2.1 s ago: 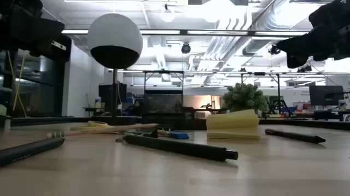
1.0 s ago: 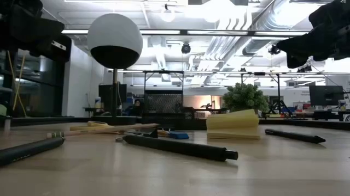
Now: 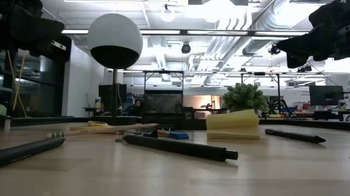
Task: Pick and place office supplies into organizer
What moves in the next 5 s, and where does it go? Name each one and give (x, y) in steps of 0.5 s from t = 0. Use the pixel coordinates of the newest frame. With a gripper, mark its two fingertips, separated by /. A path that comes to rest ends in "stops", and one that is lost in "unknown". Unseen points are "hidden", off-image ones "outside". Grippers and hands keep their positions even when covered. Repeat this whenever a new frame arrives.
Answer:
robot's left gripper: (57, 9)/(57, 9) (57, 9)/(57, 9) (57, 9)/(57, 9) (70, 5)/(70, 4) (80, 10)/(80, 10) (86, 19)/(86, 19) (103, 16)/(103, 16) (117, 19)/(117, 19) (118, 14)/(118, 14) stops
robot's right gripper: (277, 46)/(276, 47) (277, 46)/(276, 47) (277, 46)/(276, 47) (276, 35)/(275, 36) (273, 23)/(273, 24) (264, 40)/(264, 40) (257, 47)/(257, 50) (246, 60)/(250, 68) (257, 106)/(268, 108) (264, 125)/(278, 125) (259, 125)/(271, 126)

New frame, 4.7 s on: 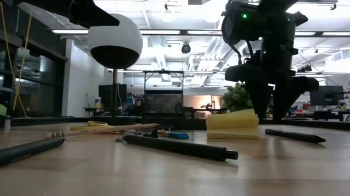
black stylus pen: (295, 136) (295, 136) (295, 136) (304, 136) (312, 135) (313, 134) (307, 132) (264, 107) (214, 77) (176, 62) (169, 72)
robot's right gripper: (257, 125)/(273, 126) (260, 125)/(268, 125) (258, 124)/(269, 125) (263, 137)/(275, 137) (267, 137)/(270, 137) (266, 136)/(270, 136) (261, 129)/(263, 129) (239, 112)/(241, 112) (193, 63)/(195, 63) (165, 39)/(166, 40) (160, 52)/(162, 52)

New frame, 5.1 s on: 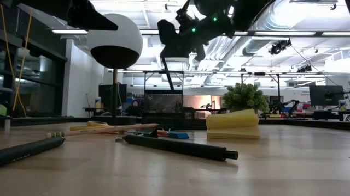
black stylus pen: (168, 75) (169, 98) (169, 103) stops
robot's left gripper: (117, 17)/(117, 17) (117, 17)/(117, 17) (115, 21)/(115, 21) (107, 19)/(106, 19) (100, 12)/(100, 12) (96, 14)/(96, 14) (92, 14)/(92, 14) (99, 15)/(99, 15) (100, 12)/(100, 12) stops
robot's right gripper: (159, 54)/(161, 55) (158, 59)/(162, 60) (159, 50)/(163, 53) (168, 48)/(168, 53) (176, 26)/(174, 34) (207, 4)/(205, 17) (251, 29)/(242, 45) (278, 90)/(264, 107) (216, 60)/(215, 79) (178, 43)/(184, 65) (184, 91)/(194, 95)

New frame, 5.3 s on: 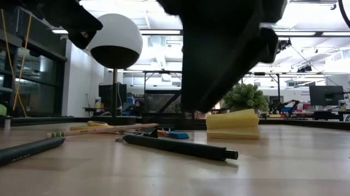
black click pen: (180, 148) (180, 148) (180, 148) (180, 148) (180, 147) (179, 147) (181, 124) (185, 86) (172, 73) (162, 63) (162, 65)
robot's left gripper: (100, 12)/(100, 12) (100, 12)/(100, 12) (100, 12)/(100, 12) (99, 13)/(99, 13) (99, 12)/(99, 12) (99, 13)/(99, 12) (99, 13)/(99, 13) (99, 13)/(99, 13) (93, 18)/(93, 18) (86, 24)/(86, 23) (84, 26)/(84, 26)
robot's right gripper: (186, 115)/(198, 117) (200, 133)/(212, 132) (201, 138)/(213, 136) (189, 135)/(203, 134) (194, 158)/(204, 155) (198, 158)/(202, 156) (202, 141)/(205, 141) (206, 83)/(208, 83) (188, 49)/(189, 49) (179, 63)/(180, 63) (181, 59)/(180, 58)

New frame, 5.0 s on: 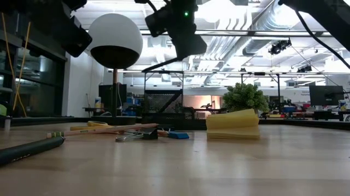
black click pen: (162, 65) (168, 72) (171, 79) (170, 83) (170, 92) (171, 101) stops
robot's left gripper: (84, 26)/(84, 26) (84, 27)/(84, 27) (78, 36)/(78, 36) (76, 38)/(76, 38) (76, 38)/(76, 38) (77, 38)/(76, 38) (77, 38)/(76, 38) (76, 38)/(76, 38) (61, 20)/(61, 20) (43, 15)/(42, 15) outside
robot's right gripper: (181, 59)/(180, 58) (186, 65)/(186, 64) (187, 73)/(186, 73) (187, 78)/(186, 77) (185, 79)/(184, 78) (184, 80)/(181, 77) (183, 75)/(182, 73) (183, 73)/(183, 72) (207, 53)/(207, 53) (227, 22)/(227, 22) outside

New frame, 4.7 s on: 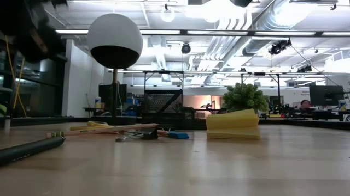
robot's left gripper: outside outside outside (52, 10)/(7, 13) (36, 61)/outside (66, 87)/(40, 97) (54, 91)/(25, 97) (43, 103)/(9, 108) (41, 112)/(7, 118) (34, 113)/outside (30, 113)/outside
robot's right gripper: (239, 7)/(239, 7) outside outside outside outside outside outside outside outside stops

